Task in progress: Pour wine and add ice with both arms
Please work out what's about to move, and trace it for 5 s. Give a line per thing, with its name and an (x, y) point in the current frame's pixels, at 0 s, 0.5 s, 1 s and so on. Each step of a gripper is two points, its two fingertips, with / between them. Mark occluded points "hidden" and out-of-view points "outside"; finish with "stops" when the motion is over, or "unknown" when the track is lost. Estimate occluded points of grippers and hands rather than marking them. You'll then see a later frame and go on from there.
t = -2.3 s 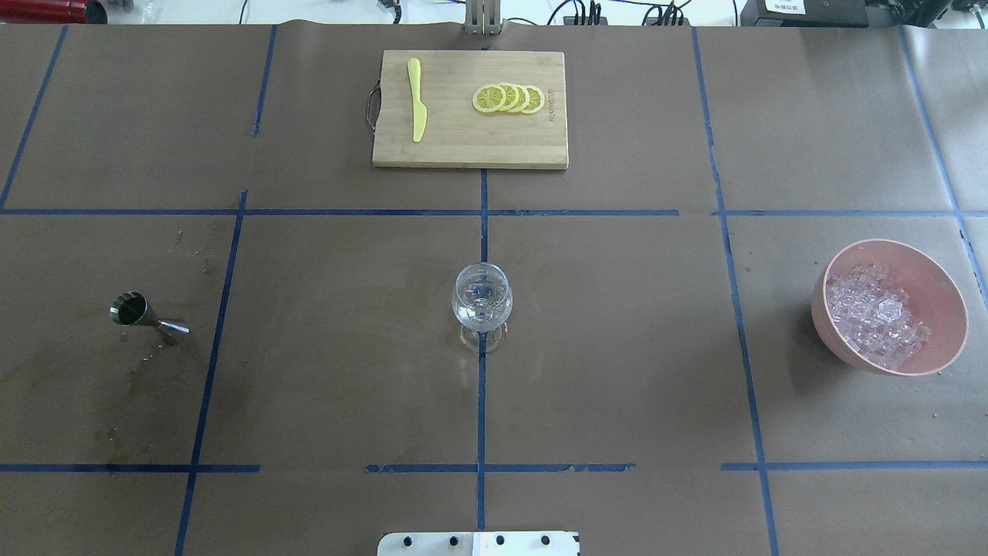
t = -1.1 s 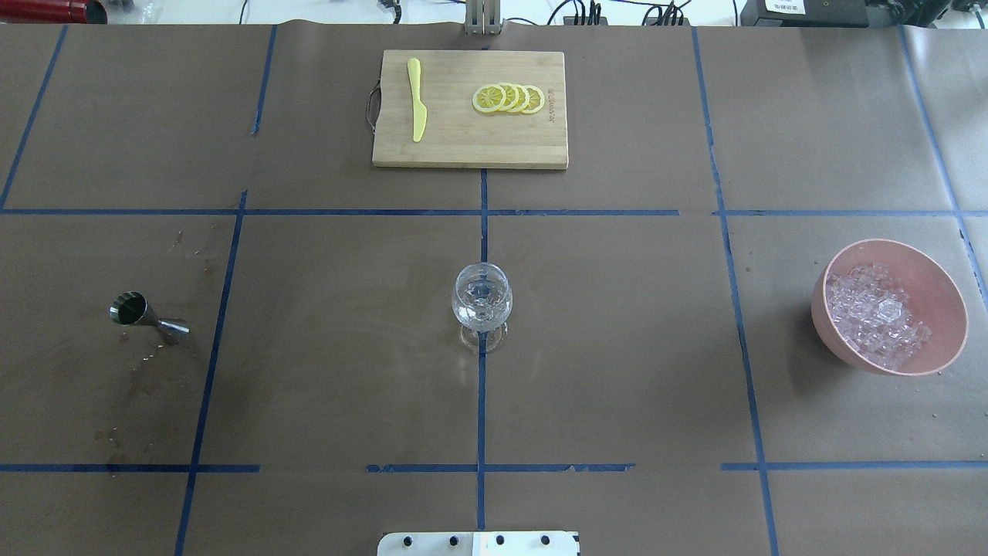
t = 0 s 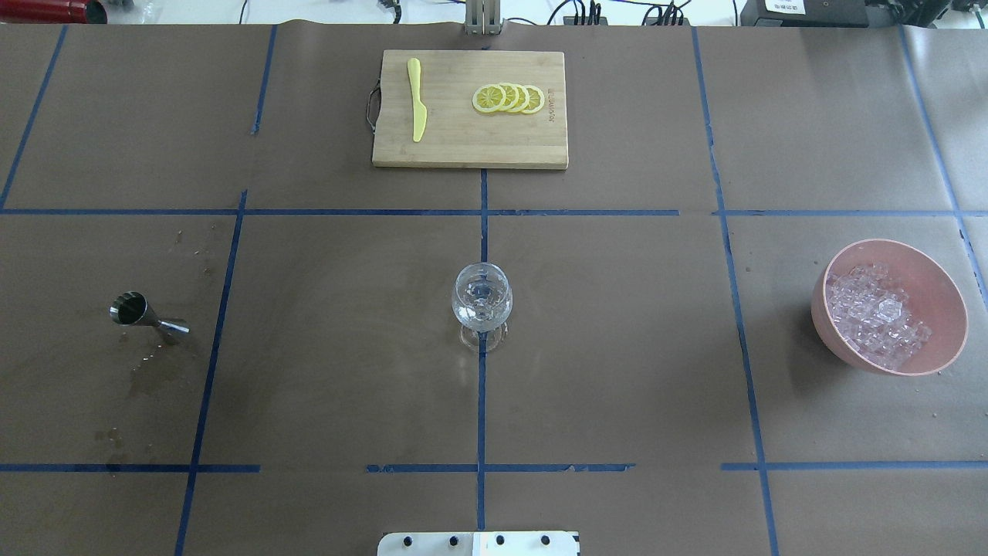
robot's left gripper: outside outside outside/(24, 265) outside/(21, 310) (8, 310)/(55, 340) (67, 348)/(116, 372) (94, 346)/(144, 360) (112, 333)/(164, 344) (118, 326)/(174, 336) (134, 323)/(183, 334) (132, 318)/(176, 327)

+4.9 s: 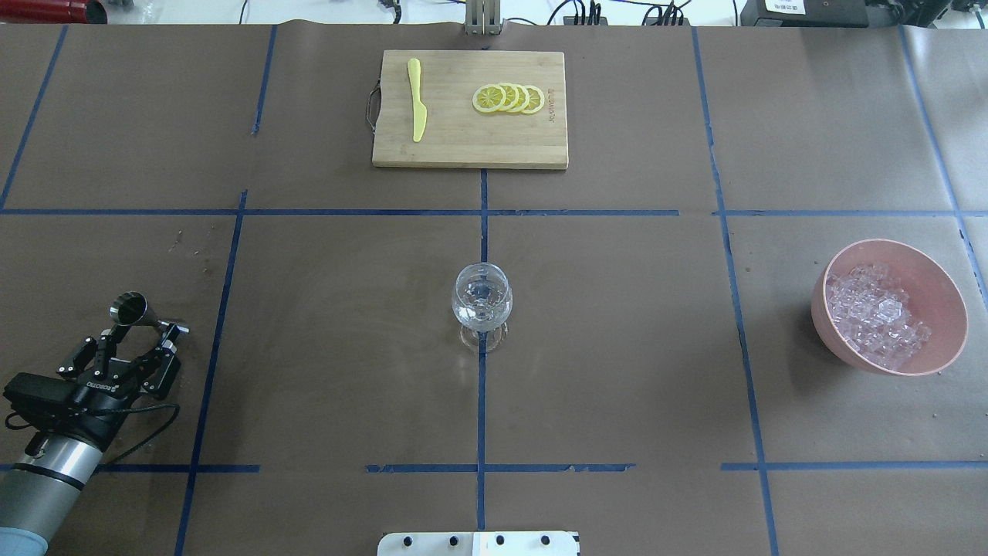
steel jigger: (150, 318) (150, 318) (148, 317) (147, 314) (154, 306) (184, 291) (248, 275) (306, 260) (356, 263) (406, 270) (421, 281)
robot's left gripper: (133, 318)/(176, 327) (131, 315)/(175, 323) (132, 312)/(172, 320) (146, 310)/(164, 313) (159, 307)/(172, 310) (190, 288)/(203, 291) (259, 272)/(273, 276) (316, 255)/(331, 260) (363, 259)/(378, 266) (402, 265)/(416, 274) (413, 274)/(426, 285)

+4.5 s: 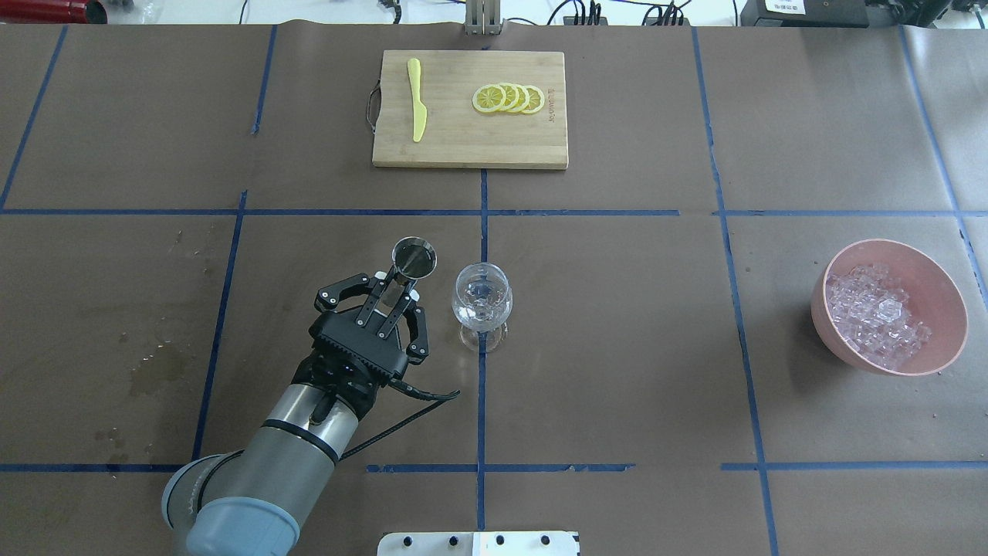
steel jigger: (408, 270) (422, 282) (430, 278) (437, 273) (438, 269) (430, 266) (426, 261) (427, 254) (427, 247) (381, 254) (279, 274)
robot's left gripper: (402, 265)/(416, 274) (414, 275)/(426, 285) (425, 276)/(436, 287) (431, 267)/(440, 279) (426, 252)/(433, 265) (418, 249)/(422, 263) (424, 245)/(425, 259) (428, 239)/(426, 252) (426, 233)/(426, 247) (393, 235)/(400, 249) (273, 265)/(285, 276)

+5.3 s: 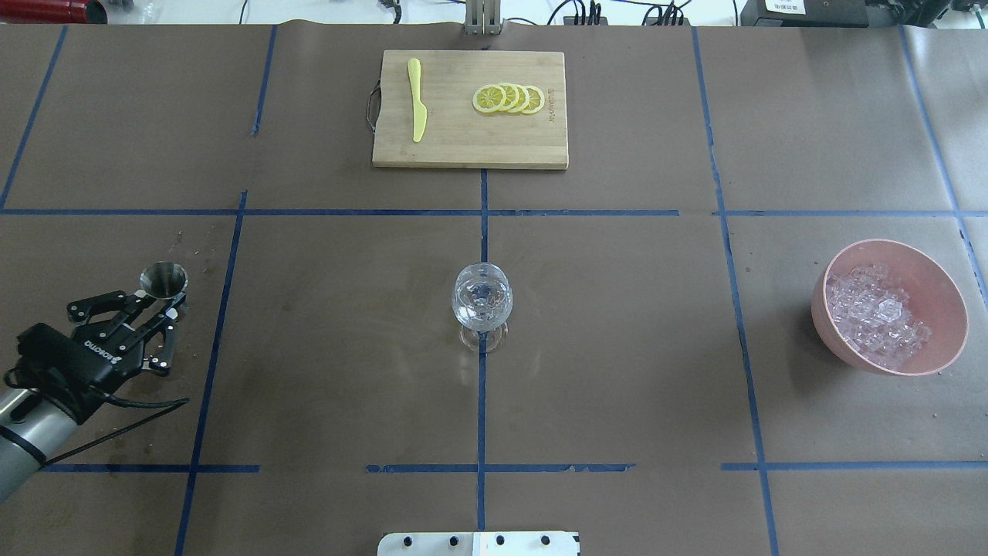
steel jigger: (165, 290) (91, 303) (84, 308) (96, 303) (108, 304) (117, 310) (120, 315) (122, 320) (121, 324) stops
robot's left gripper: (169, 286)/(182, 294) (96, 302)/(109, 308) (95, 308)/(108, 312) (106, 298)/(118, 301) (122, 303)/(135, 306) (127, 309)/(140, 313) (130, 314)/(142, 318) (131, 318)/(144, 322) (126, 319)/(149, 326) (116, 321)/(157, 334) (122, 336)/(161, 353)

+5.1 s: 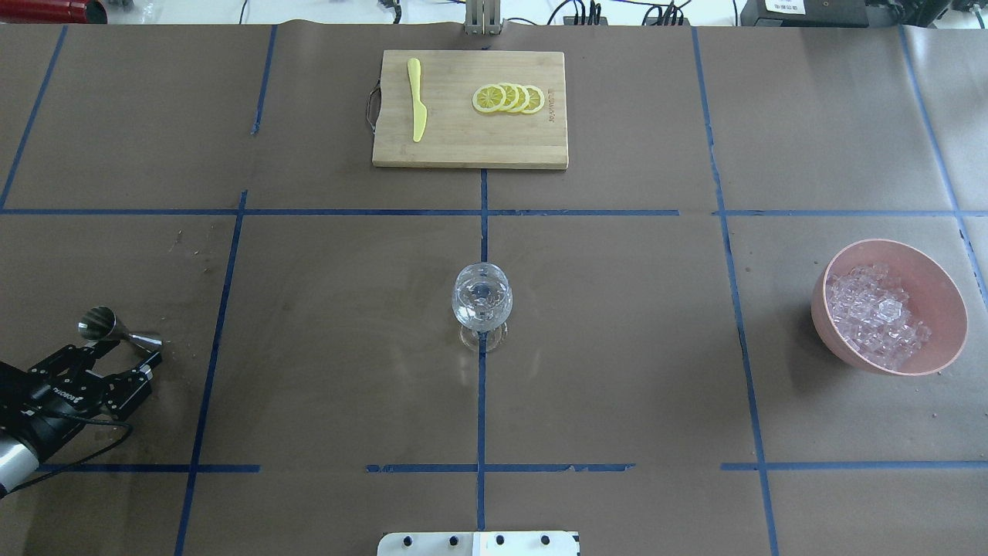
clear ice cube: (889, 312) (889, 312) (889, 312) (889, 312) (889, 312) (889, 312) (889, 312) (889, 316) (841, 291) (731, 231) (558, 235)
robot's left gripper: (119, 338)/(159, 356) (90, 350)/(130, 371) (36, 366)/(73, 390) outside outside outside stops
robot's right gripper: outside outside outside (948, 208)/outside (901, 261)/(959, 268) (866, 290)/(924, 312) (866, 303)/(915, 323) (874, 312)/(889, 318) (848, 292)/(862, 297) (720, 226)/(733, 234) (525, 234)/(540, 244)

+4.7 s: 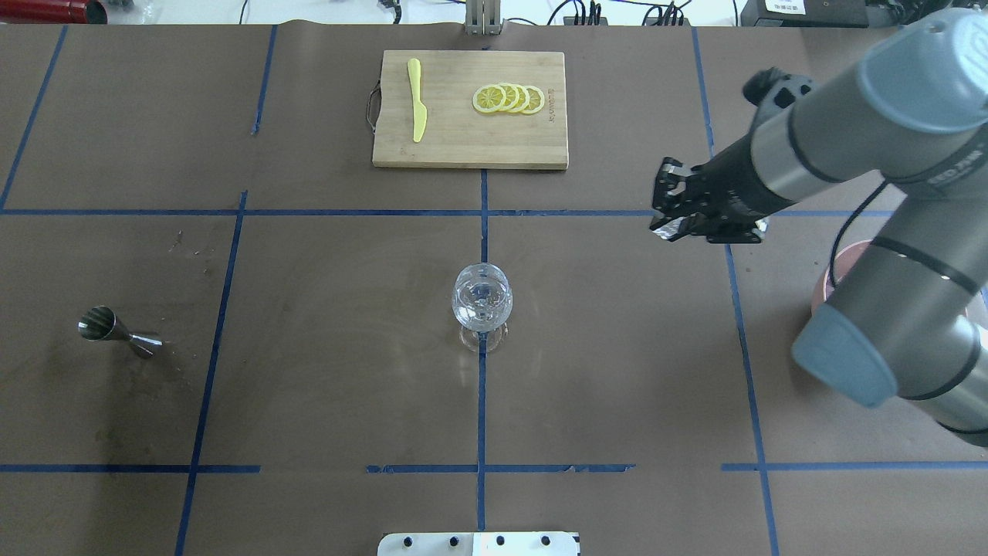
clear ice cube: (667, 230) (509, 237) (477, 254) (478, 276) (481, 293) stops
robot's right gripper: (655, 225)/(669, 233) (489, 233)/(503, 243) (465, 249)/(480, 259) (468, 273)/(483, 283) (459, 270)/(489, 290) (547, 216)/(599, 254) (803, 162)/(869, 189) outside outside stops

